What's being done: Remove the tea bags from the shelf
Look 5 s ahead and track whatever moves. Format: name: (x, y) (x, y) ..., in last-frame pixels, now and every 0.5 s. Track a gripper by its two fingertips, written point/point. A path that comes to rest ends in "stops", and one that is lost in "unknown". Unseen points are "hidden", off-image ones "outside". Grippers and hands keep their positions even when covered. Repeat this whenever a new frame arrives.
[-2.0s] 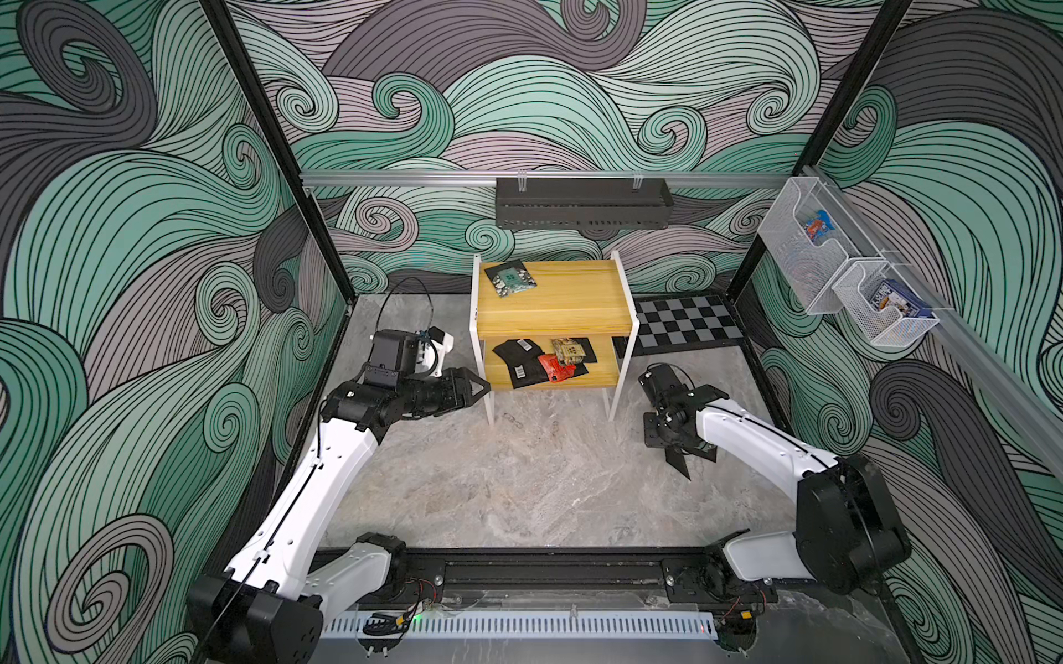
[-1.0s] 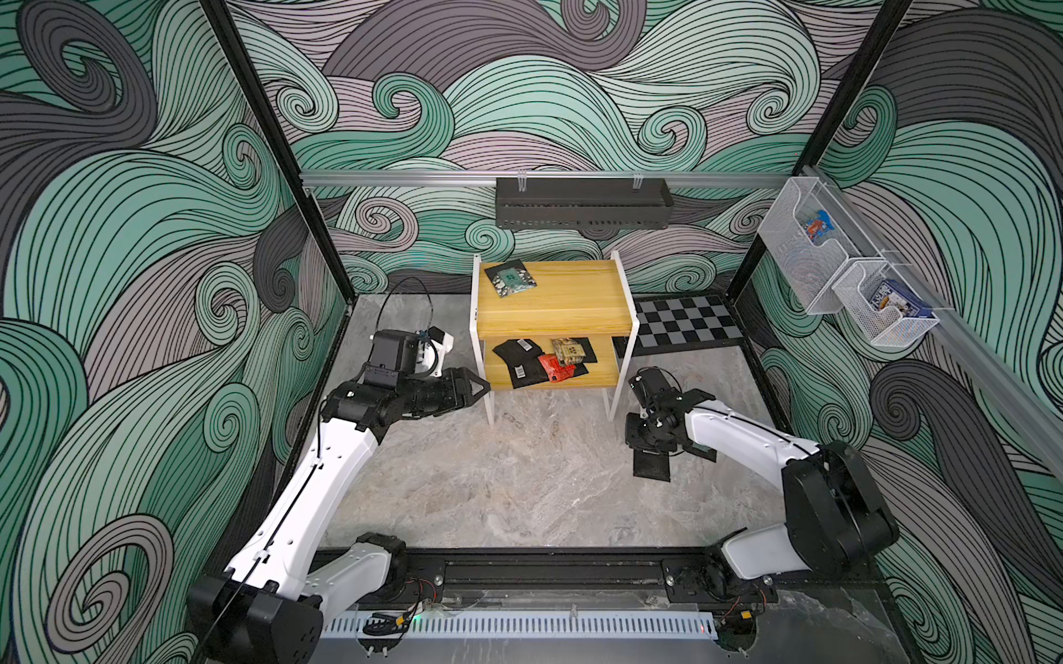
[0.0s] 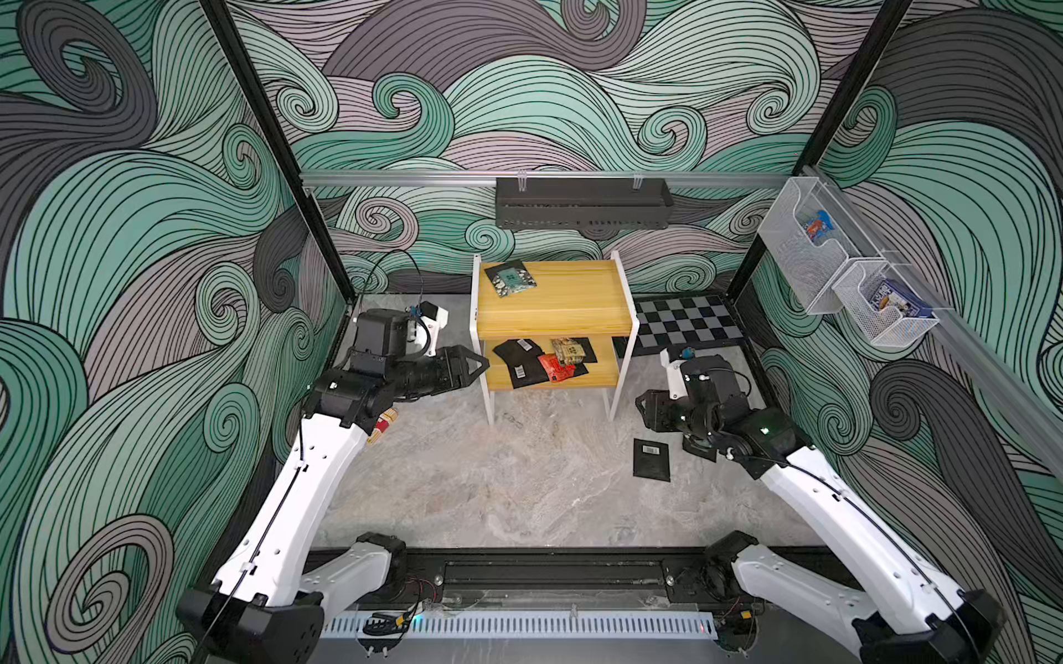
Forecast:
green patterned tea bag: (510, 277) (510, 277) (510, 277) (510, 277) (510, 277) hidden hidden hidden hidden hidden (541, 315)
robot's left gripper: (467, 369)/(487, 363) (464, 340)/(485, 334) (463, 317)/(484, 310) (463, 304)/(486, 294) (466, 266)/(489, 257) (496, 259)/(520, 253) (504, 271)/(530, 266) (515, 283)/(541, 281) (525, 306)/(552, 306) (524, 318)/(554, 325) (521, 324)/(551, 342)
robot's right gripper: (637, 402)/(659, 401) (627, 374)/(653, 365) (606, 354)/(632, 339) (563, 316)/(588, 301) (553, 311)/(575, 300) (567, 328)/(590, 316) (591, 335)/(616, 324) (602, 333)/(626, 324) (607, 333)/(632, 325) stops

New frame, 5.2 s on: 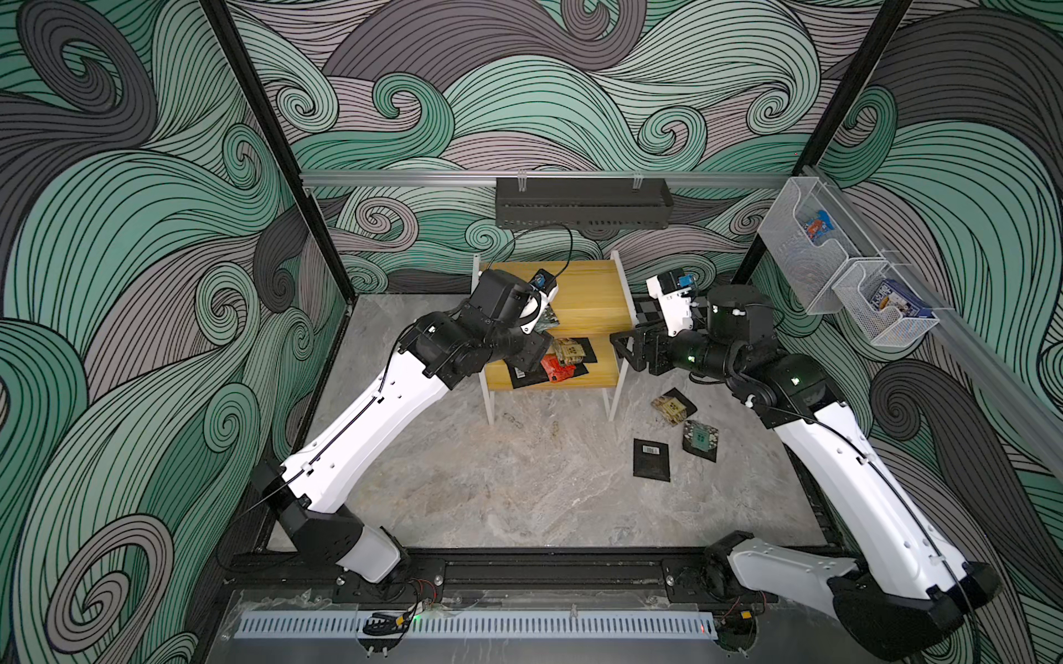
green patterned tea bag: (541, 315) (544, 325) hidden hidden hidden hidden hidden hidden (581, 458) hidden (581, 458)
robot's left gripper: (521, 324)/(549, 343) (526, 333)/(540, 344) (533, 348)/(536, 350) (540, 359)/(542, 361) (549, 418)/(551, 420) (561, 447)/(562, 449) (574, 465)/(575, 468) (574, 472)/(576, 474) (574, 464)/(581, 480) (576, 451)/(586, 470) (558, 430)/(575, 451)
robot's right gripper: (612, 337)/(637, 329) (612, 337)/(637, 329) (613, 337)/(639, 329) (630, 339)/(656, 333) (648, 347)/(676, 344) (667, 353)/(695, 354) (670, 356)/(699, 359) stops

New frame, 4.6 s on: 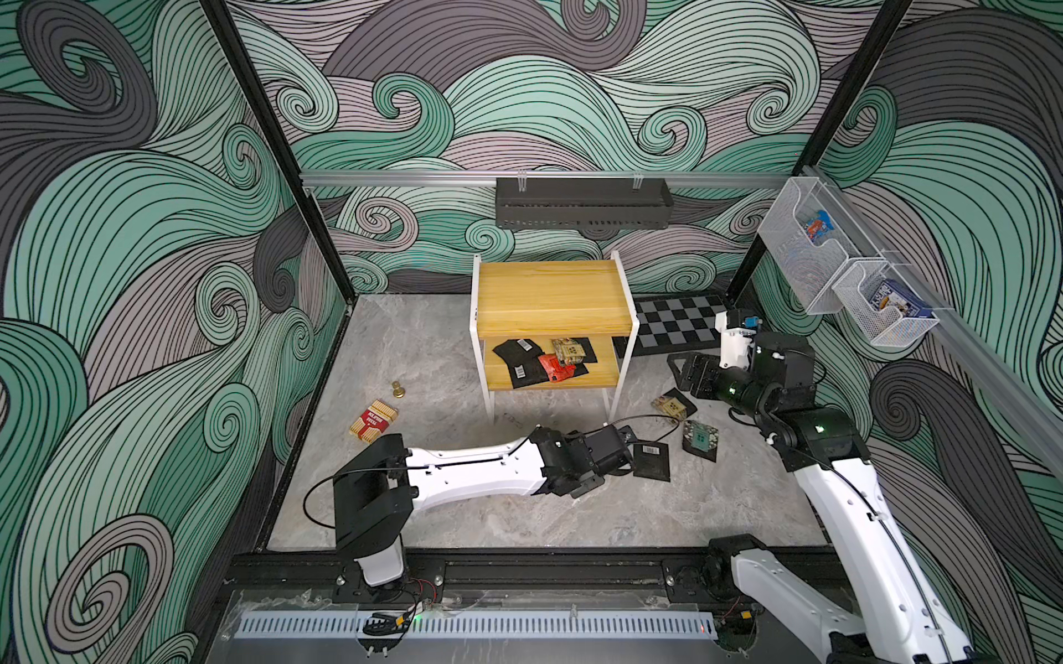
black tea bag: (518, 352) (518, 352) (518, 352) (518, 352) (518, 352) (518, 352) (518, 352) (518, 352) (510, 352) (490, 354) (460, 352)
robot's left gripper: (575, 447)/(587, 467) (546, 425)/(565, 445) (468, 415)/(495, 423) (449, 415)/(475, 410) (445, 393)/(465, 378) (469, 364)/(484, 346) (488, 358)/(502, 340) (493, 360)/(506, 348) (488, 358)/(495, 351) (472, 355)/(473, 354) (447, 350)/(448, 350)
robot's right gripper: (669, 358)/(699, 362) (663, 362)/(691, 367) (653, 364)/(679, 370) (647, 369)/(672, 376) (644, 371)/(667, 379) stops

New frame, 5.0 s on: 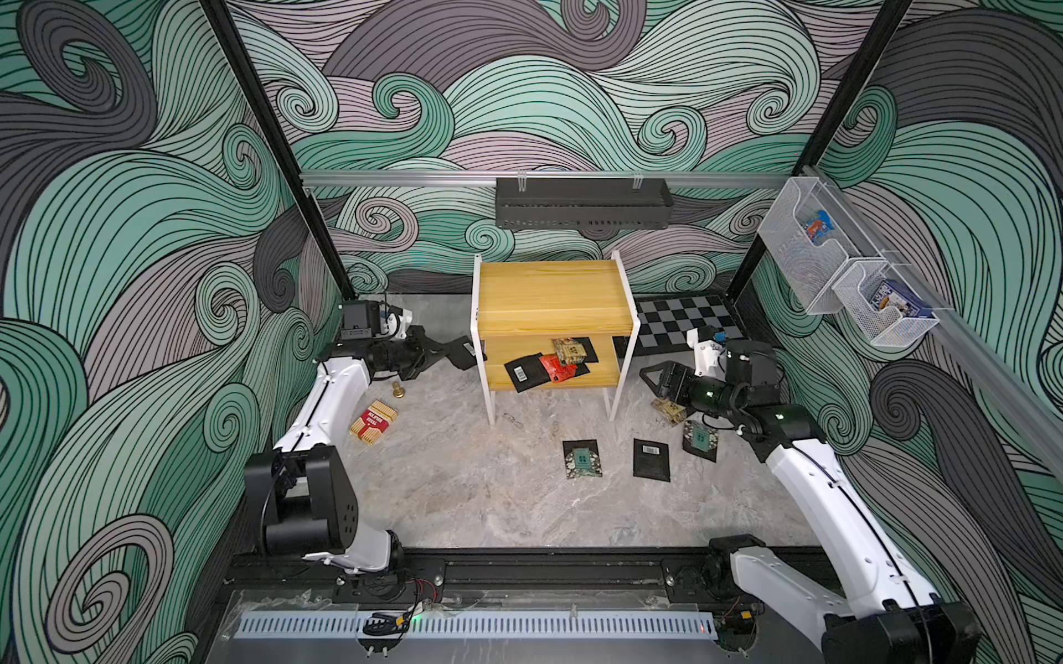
black tea bag: (460, 352) (456, 376) (457, 410) (486, 450) (509, 465) (516, 469) (522, 471) stops
robot's left gripper: (447, 350)/(448, 350) (438, 362)/(438, 361) (444, 404)/(445, 403) (473, 446)/(474, 445) (497, 456)/(497, 455) (505, 466)/(506, 465) (507, 469)/(513, 464) (498, 463)/(511, 453) (479, 449)/(492, 439) (458, 433)/(472, 420) (448, 396)/(463, 379)

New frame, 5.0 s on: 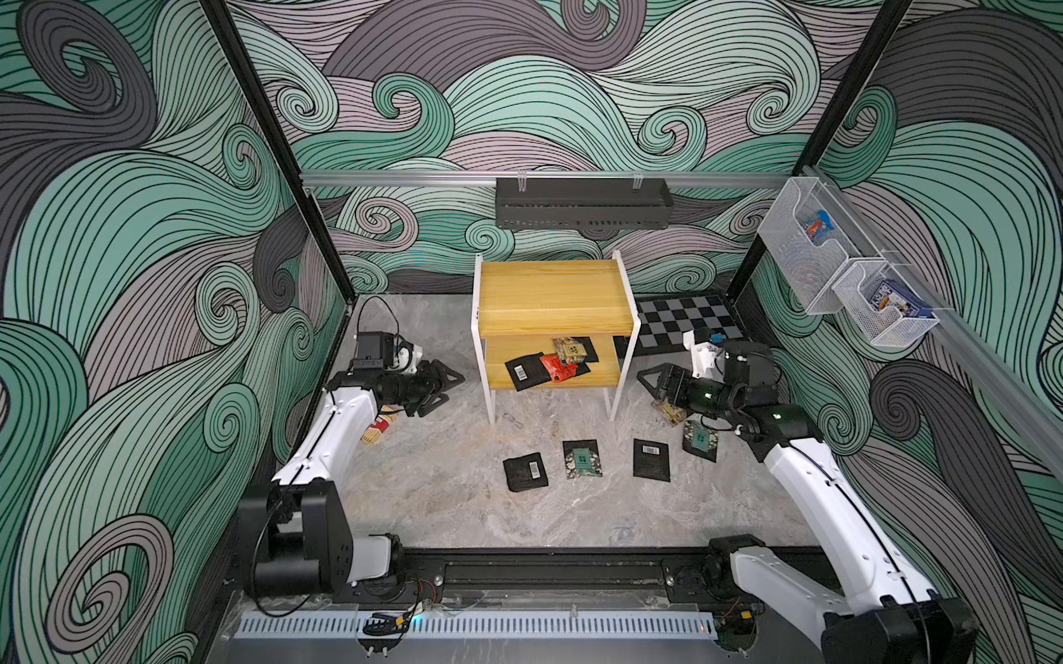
black tea bag: (528, 372) (528, 372) (528, 372) (528, 372) (528, 372) (516, 368) (505, 362) (505, 362) (502, 361) (488, 359) (460, 351)
robot's left gripper: (448, 397)/(463, 379) (464, 368)/(477, 350) (494, 365)/(507, 349) (501, 375)/(516, 359) (499, 379)/(515, 366) (479, 372)/(497, 360) (474, 362)/(491, 349) (483, 374)/(497, 363) (484, 370)/(489, 366) (473, 361)/(474, 361) (448, 349)/(449, 348)

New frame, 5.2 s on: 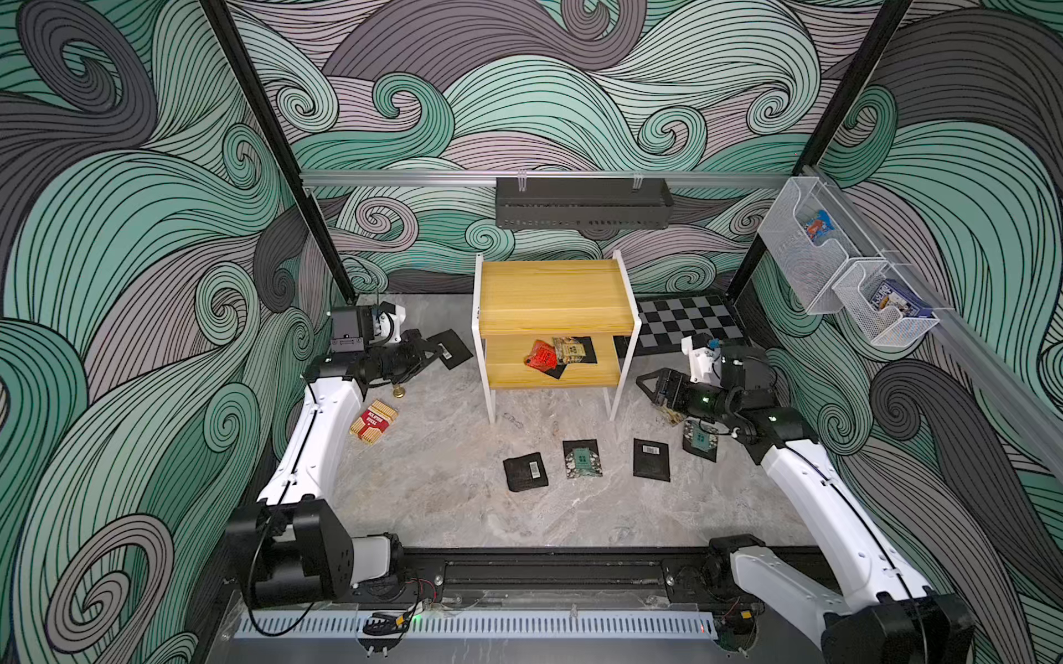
black tea bag: (448, 349) (453, 403) (470, 443) (468, 458) stops
robot's left gripper: (442, 352)/(442, 351) (447, 404)/(447, 403) (462, 442)/(463, 442) (460, 457)/(461, 455) (451, 471)/(462, 461) (445, 453)/(459, 442) (445, 435)/(461, 423) (443, 406)/(461, 393) (446, 384)/(464, 371) (455, 382)/(472, 368) (460, 383)/(476, 369)
robot's right gripper: (638, 380)/(660, 389) (638, 380)/(660, 389) (638, 380)/(660, 389) (638, 380)/(660, 389) (638, 380)/(661, 389) (638, 379)/(661, 388) (638, 379)/(661, 388) (640, 368)/(662, 377) (643, 347)/(665, 358) (631, 331)/(655, 348) (603, 336)/(625, 352)

